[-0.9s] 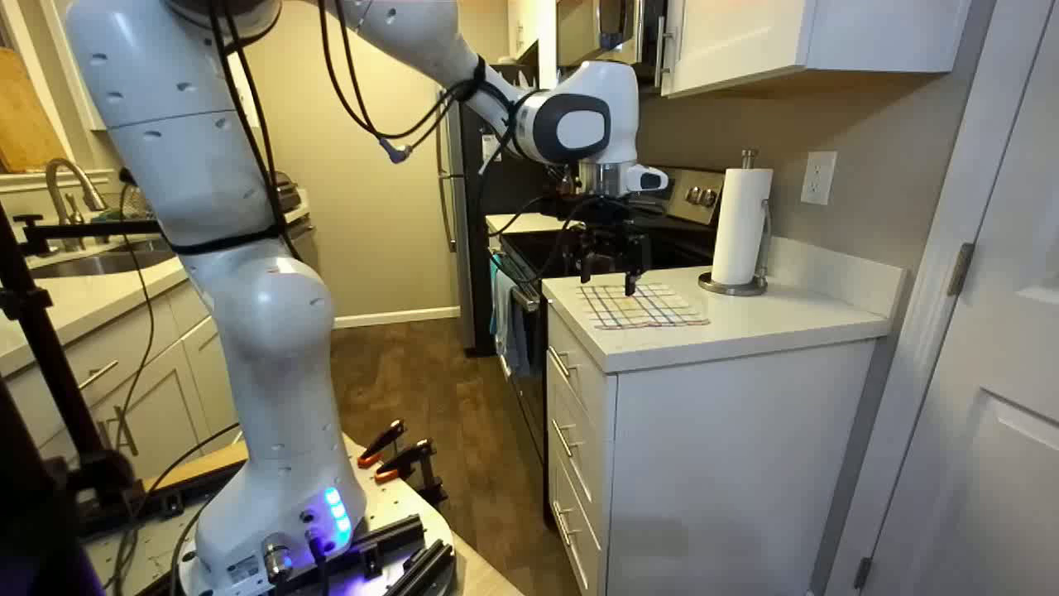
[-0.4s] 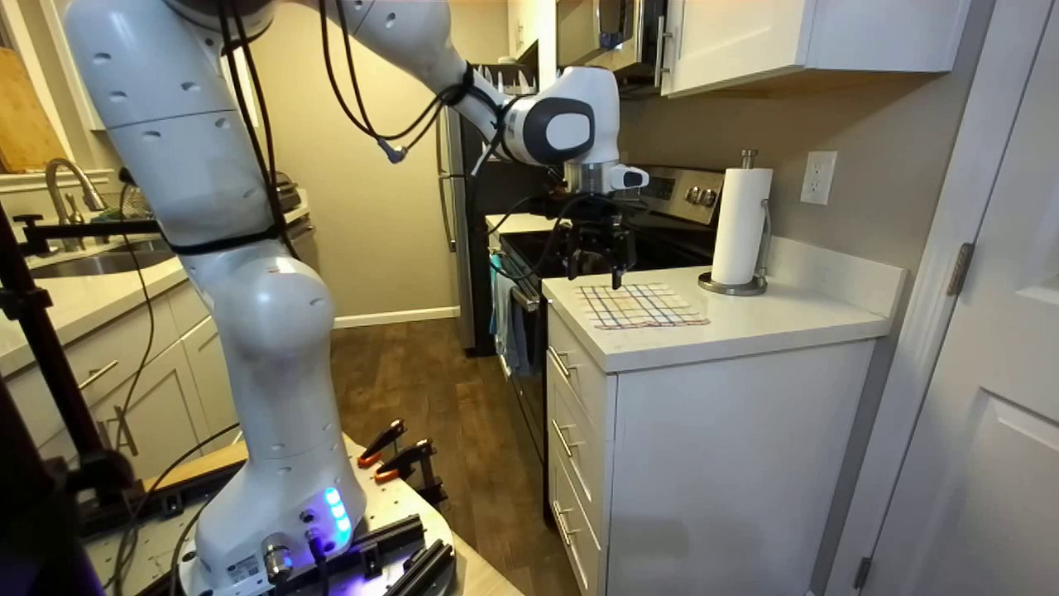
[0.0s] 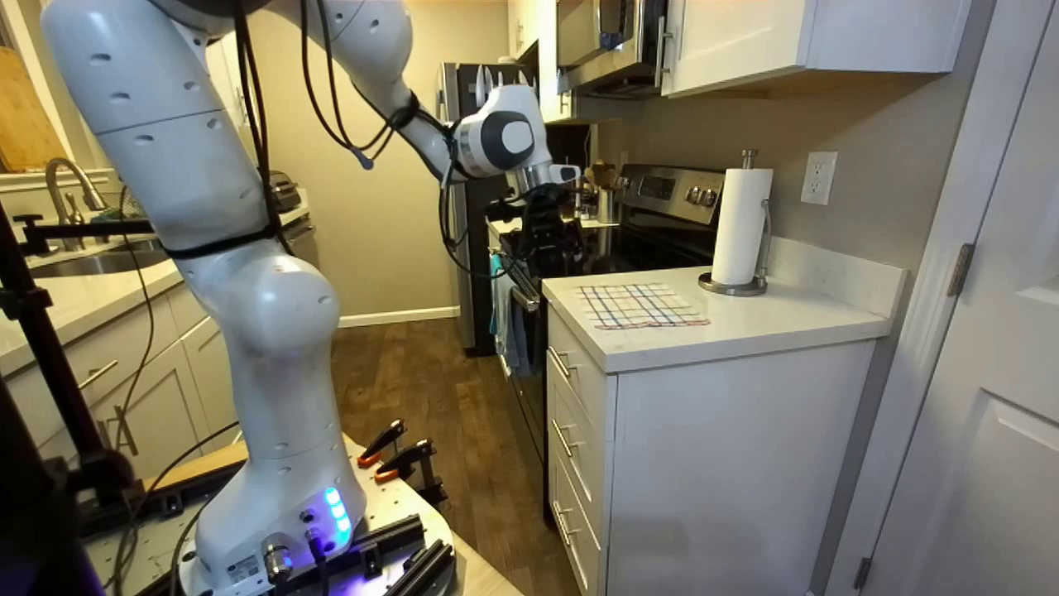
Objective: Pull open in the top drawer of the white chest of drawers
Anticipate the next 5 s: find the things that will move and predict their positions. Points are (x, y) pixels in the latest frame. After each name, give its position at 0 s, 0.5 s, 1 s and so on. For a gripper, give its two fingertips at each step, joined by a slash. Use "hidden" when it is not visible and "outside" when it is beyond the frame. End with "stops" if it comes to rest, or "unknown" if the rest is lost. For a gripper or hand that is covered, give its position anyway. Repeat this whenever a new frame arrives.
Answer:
gripper: (577, 273)/(537, 278) (527, 285)/(491, 303) (527, 284)/(492, 302) (527, 284)/(492, 302) (526, 265)/(499, 293) (529, 275)/(508, 304) (539, 283)/(520, 311) (538, 284)/(519, 312) (538, 322)/(516, 347) (543, 340)/(521, 363) (552, 346)/(530, 369)

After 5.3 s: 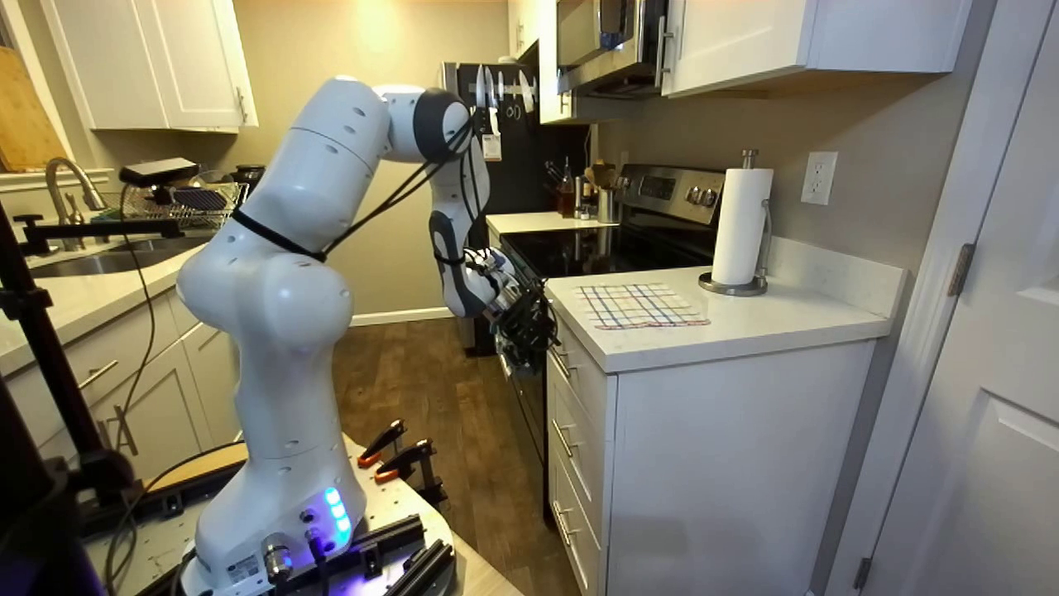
white drawer with metal handle: (576, 368) (576, 368) (576, 368) (570, 369) (561, 370) (552, 372) (544, 374) (535, 376) stops
gripper: (559, 346)/(538, 370) (559, 353)/(535, 375) (558, 355)/(531, 372) (557, 355)/(529, 371) (550, 356)/(521, 372) (513, 360)/(483, 377) (476, 364)/(446, 382) (464, 360)/(439, 380) (457, 347)/(436, 369) (432, 331)/(408, 350) (430, 302)/(404, 319)

